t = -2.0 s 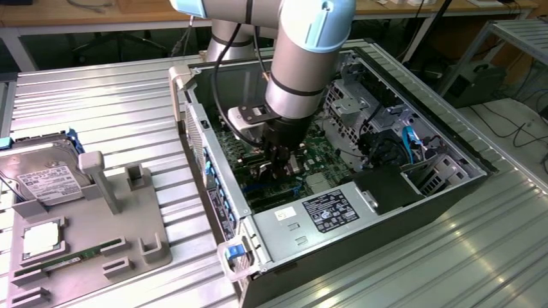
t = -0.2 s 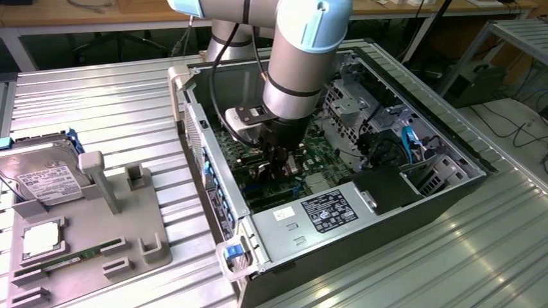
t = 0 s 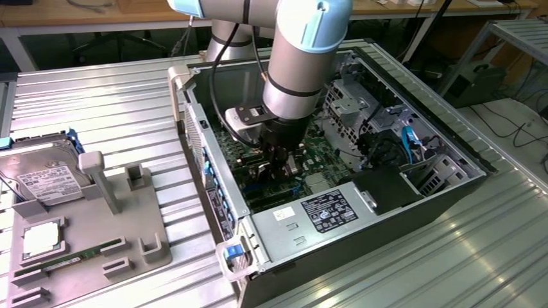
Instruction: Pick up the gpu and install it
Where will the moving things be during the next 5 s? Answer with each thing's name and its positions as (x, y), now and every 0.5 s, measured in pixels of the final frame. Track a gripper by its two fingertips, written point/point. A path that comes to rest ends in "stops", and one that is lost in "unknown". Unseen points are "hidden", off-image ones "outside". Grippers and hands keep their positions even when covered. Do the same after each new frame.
gripper: (266, 172)/(270, 180) (266, 172)/(270, 180) (266, 172)/(270, 180) (266, 172)/(270, 181) (264, 168)/(272, 184) (264, 168)/(272, 184) (264, 167)/(272, 183) (265, 165)/(273, 181) (265, 162)/(274, 177) (266, 158)/(275, 173) (268, 152)/(276, 168)

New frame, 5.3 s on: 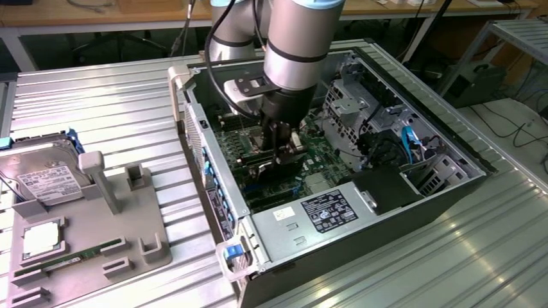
gripper: (268, 149)/(277, 165) (269, 145)/(278, 161) (270, 144)/(279, 160) (272, 149)/(276, 156) (274, 152)/(274, 152) (274, 152)/(274, 152) (274, 152)/(274, 152) (270, 153)/(270, 153) (264, 155)/(264, 155) (264, 159)/(264, 159) (265, 160)/(265, 161)

